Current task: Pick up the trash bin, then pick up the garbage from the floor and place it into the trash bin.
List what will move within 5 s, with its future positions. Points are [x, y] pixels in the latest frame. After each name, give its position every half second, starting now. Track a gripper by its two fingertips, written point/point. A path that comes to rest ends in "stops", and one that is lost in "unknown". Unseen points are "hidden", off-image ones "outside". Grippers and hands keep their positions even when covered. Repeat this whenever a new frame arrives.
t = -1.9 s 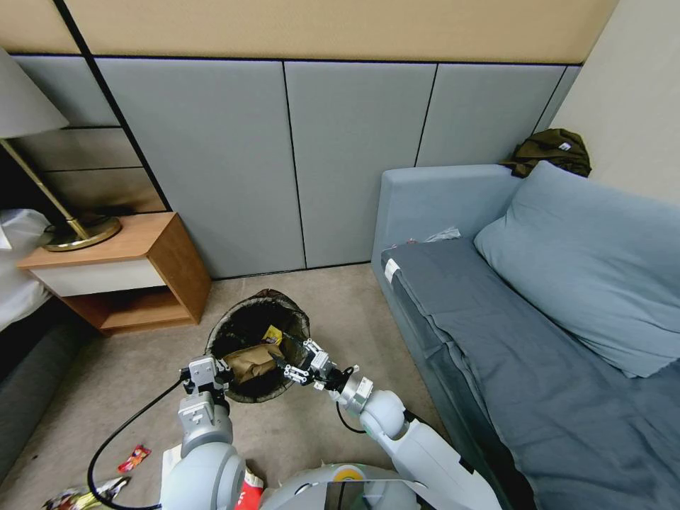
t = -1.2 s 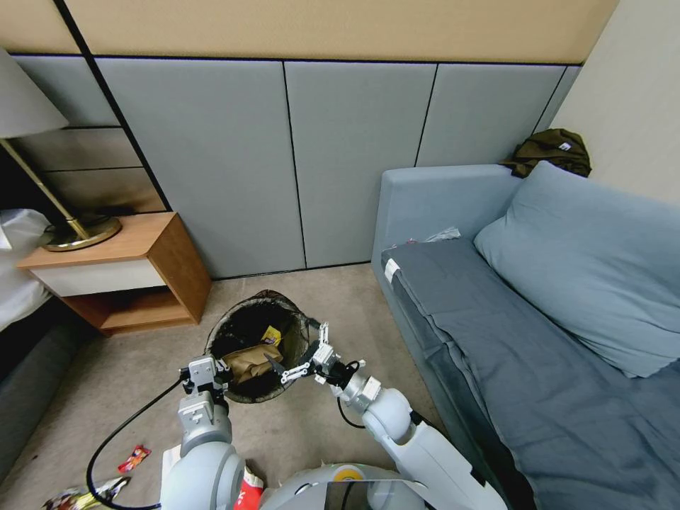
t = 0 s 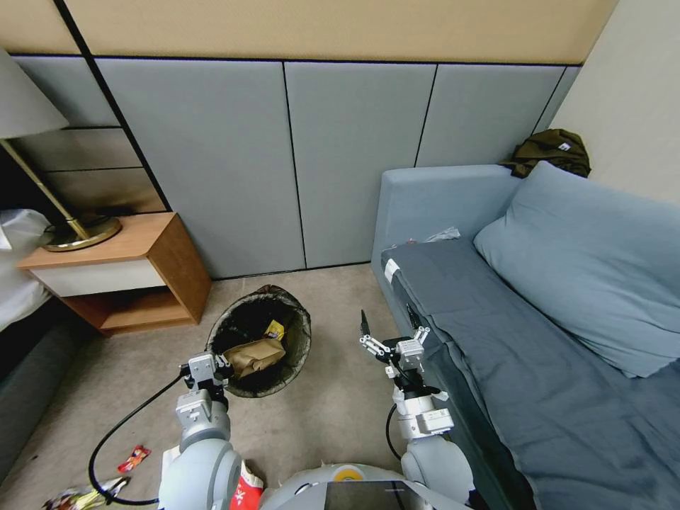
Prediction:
red crushed paper cup: [246, 492] [246, 492] [254, 481] [262, 470] [283, 458] [311, 445] [339, 432] [368, 435] [390, 440] stops
white paper napkin: [183, 468] [183, 468] [197, 449] [212, 430] [240, 412] [276, 395] [312, 377] [348, 376] [375, 377] stops

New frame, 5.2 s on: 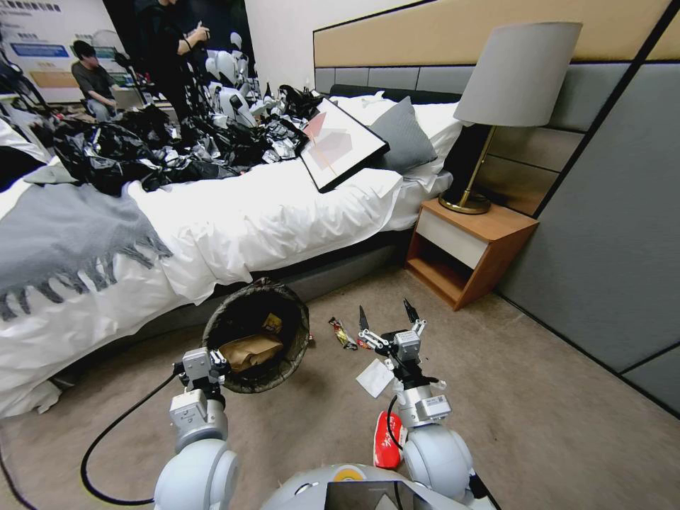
robot's right gripper: [401, 301]/[360, 309] [408, 323]/[369, 325] [413, 354]/[378, 355] [413, 371]/[379, 375] [410, 398]/[377, 403] [412, 417]/[379, 423] [413, 416]/[381, 420] [415, 421]/[384, 425] [414, 428]/[384, 432] [405, 434]/[383, 437] [398, 433]/[391, 435]

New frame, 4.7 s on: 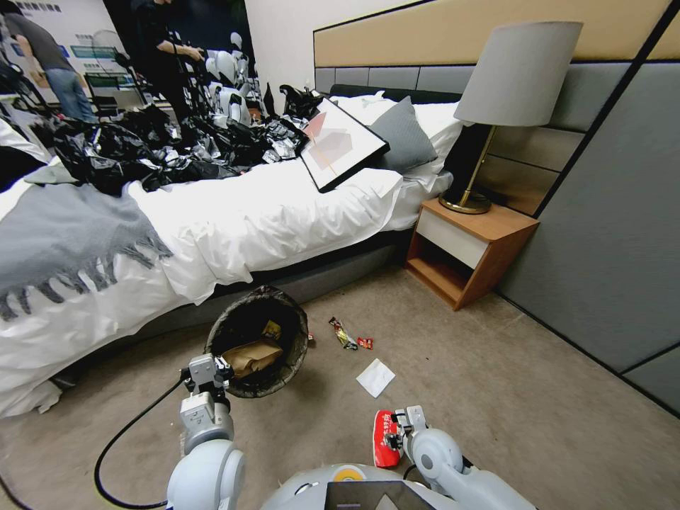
black mesh trash bin: [256, 341] [257, 341] [257, 340] [260, 344] [269, 350] [273, 354] [272, 353] [270, 351] [273, 349] stops
red crushed paper cup: [388, 439] [393, 433] [396, 425] [393, 354] [344, 280] [301, 282] [296, 300] [294, 310] [290, 319] [286, 325] [282, 331]
crumpled brown paper bag: [251, 357] [252, 357] [253, 356] [254, 359] [261, 365] [265, 368] [264, 366] stops
robot's left gripper: [212, 345]/[212, 345] [212, 345]/[213, 345] [213, 344]/[213, 344] [215, 346]/[215, 346] [224, 351]/[224, 351] [231, 353]/[232, 353] [230, 350]/[230, 350] stops
robot's right gripper: [401, 434]/[386, 437] [396, 430]/[396, 430] [396, 421]/[396, 421] [395, 363]/[395, 363] [354, 281]/[354, 281] [305, 298]/[305, 298] [302, 315]/[302, 315] [300, 323]/[300, 324] [295, 335]/[295, 336] [292, 337]/[292, 338] [296, 334]/[286, 344]

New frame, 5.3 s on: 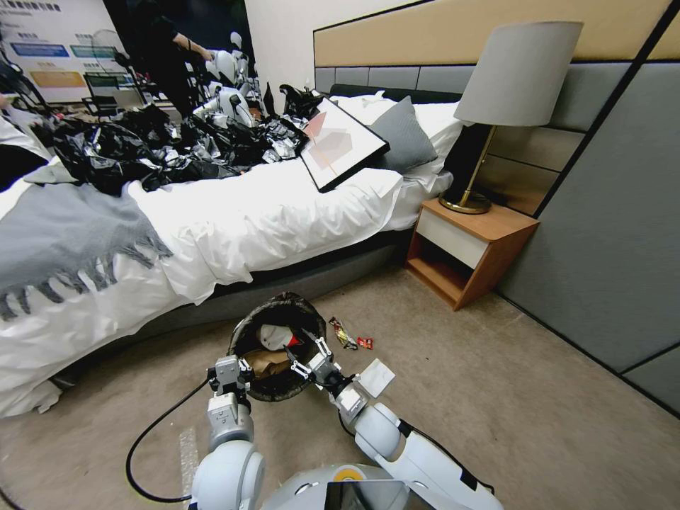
robot's right gripper: [302, 332]/[284, 349] [311, 328]/[282, 355] [318, 301]/[282, 330] [373, 271]/[329, 292] [435, 279]/[387, 287] [431, 303]/[392, 304] [403, 322]/[373, 325] [387, 336]/[361, 340] [386, 353]/[362, 359] [385, 360]/[361, 366] [383, 369]/[360, 375]

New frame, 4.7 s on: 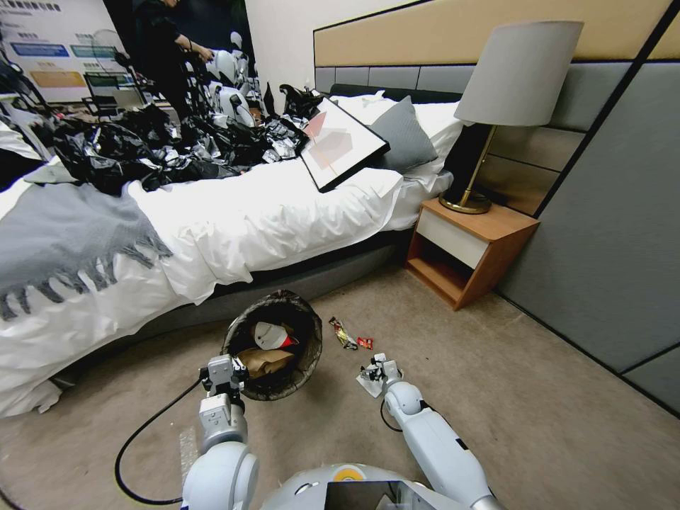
white paper napkin: [375, 377] [375, 377] [377, 376] [377, 369] [373, 354] [370, 339] [347, 323] [312, 308] [288, 316] [291, 331] [293, 337]
robot's right gripper: [384, 363]/[360, 369] [383, 373]/[361, 379] [378, 376]/[364, 380] [375, 377]/[372, 378] [375, 378]/[375, 378] [371, 354]/[371, 354] [335, 301]/[335, 302] [300, 301]/[300, 301] [279, 325]/[279, 326] [283, 342]/[283, 342] [290, 346]/[289, 348]

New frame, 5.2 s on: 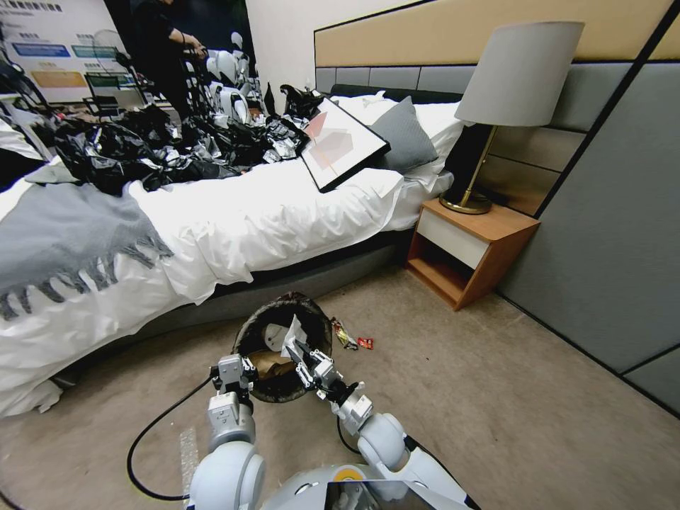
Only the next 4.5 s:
red crushed paper cup: [285, 338] [286, 338] [286, 338] [283, 339] [279, 339] [275, 338] [273, 336] [274, 336] [273, 335] [269, 334]
white paper napkin: [294, 338] [297, 352] [297, 357] [295, 358] [291, 358] stops
robot's right gripper: [294, 343]/[286, 350] [304, 337]/[279, 359] [308, 334]/[277, 361] [316, 324]/[284, 350] [373, 297]/[333, 312] [414, 318]/[372, 327] [416, 318]/[374, 327] [418, 317]/[376, 326] [418, 315]/[377, 323] [415, 310]/[373, 321]

